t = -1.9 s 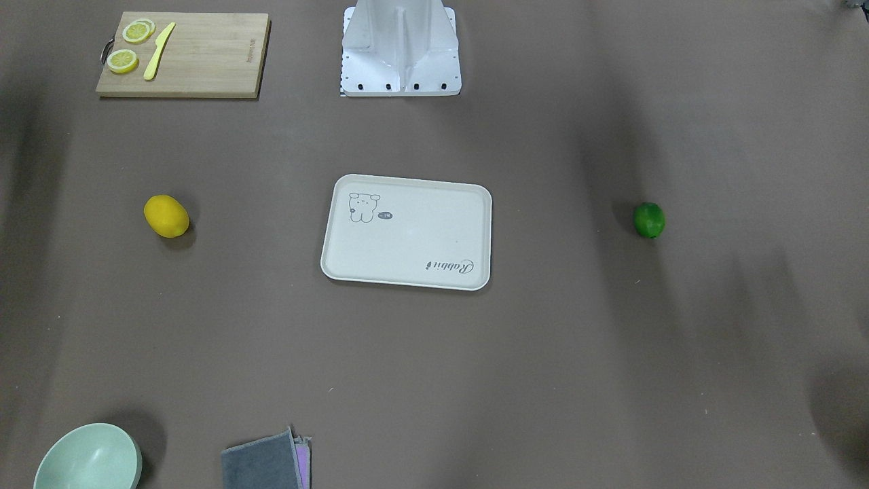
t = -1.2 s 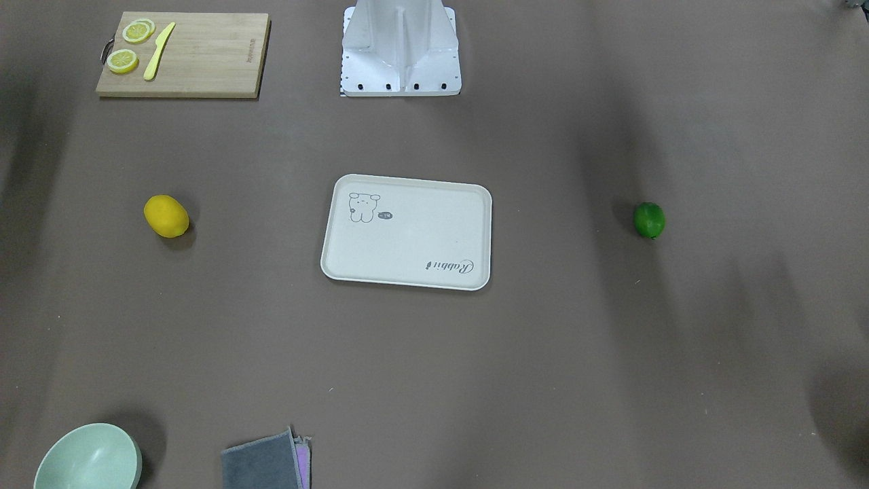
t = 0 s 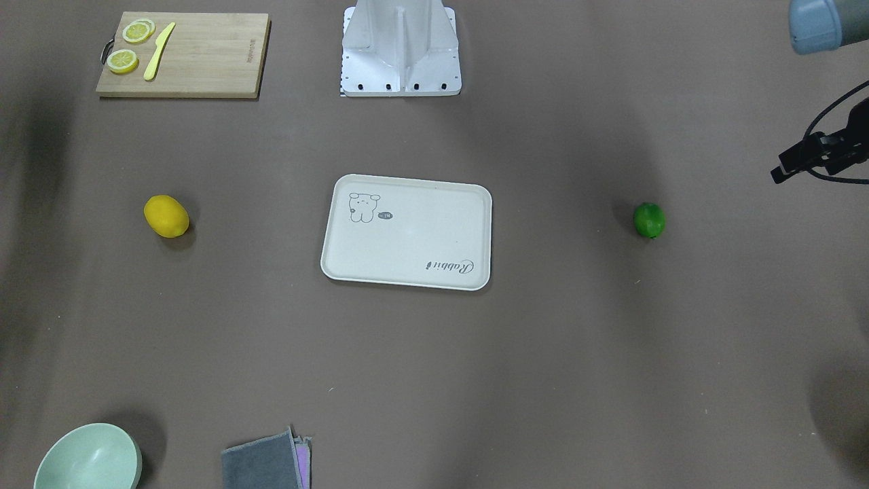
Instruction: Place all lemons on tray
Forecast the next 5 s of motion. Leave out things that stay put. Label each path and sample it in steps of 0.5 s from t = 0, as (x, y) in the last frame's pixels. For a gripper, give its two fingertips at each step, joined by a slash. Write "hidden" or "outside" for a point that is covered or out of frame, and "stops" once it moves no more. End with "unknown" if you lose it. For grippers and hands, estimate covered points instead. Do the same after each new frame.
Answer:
yellow lemon: (167, 216) (167, 216) (167, 216) (167, 216) (167, 216) (167, 216) (167, 216) (167, 216) (173, 217) (207, 233) (241, 248)
green lime: (649, 220) (649, 220) (649, 220) (649, 220) (649, 220) (649, 220) (654, 215) (665, 207) (684, 199) (609, 209) (534, 219)
robot's left gripper: (824, 172)/(774, 178) (744, 173)/(695, 179) (717, 190)/(669, 192) (703, 210)/(657, 211) (680, 217)/(638, 218) (672, 218)/(636, 219) (662, 216)/(640, 217) (679, 204)/(656, 205) (702, 195)/(675, 196) (654, 193)/(625, 195) (554, 203)/(526, 205)
robot's right gripper: outside (54, 226)/(3, 230) (144, 217)/(94, 228) (185, 209)/(137, 224) (192, 203)/(145, 218) (189, 202)/(142, 216) (186, 202)/(139, 217) (191, 204)/(144, 219) (190, 210)/(153, 222) (174, 216)/(139, 227) (227, 234)/(190, 243)

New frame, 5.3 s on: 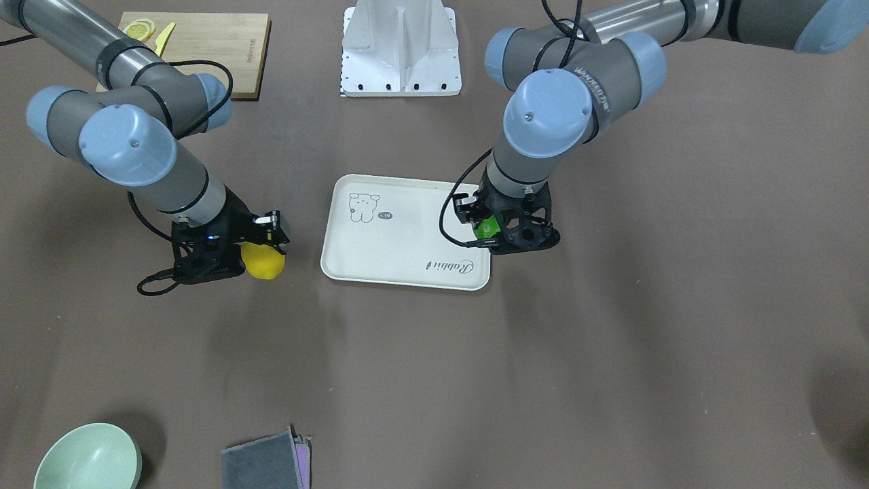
yellow lemon: (262, 258) (296, 249) (331, 239) (354, 238) (360, 243) (356, 250) stops
green lime: (486, 225) (476, 229) (465, 233) stops
robot's left gripper: (504, 220)/(477, 223) (479, 229)/(454, 232) (476, 230)/(451, 232) (497, 229)/(450, 234) (590, 243)/(541, 248) (706, 227)/(654, 228) (809, 205)/(756, 204) outside/(828, 174) outside outside outside
robot's right gripper: (282, 250)/(246, 257) (331, 252)/(296, 257) (363, 233)/(330, 236) (374, 227)/(341, 229) (383, 223)/(336, 225) (335, 249)/(286, 249) (128, 275)/(66, 275) outside outside outside outside

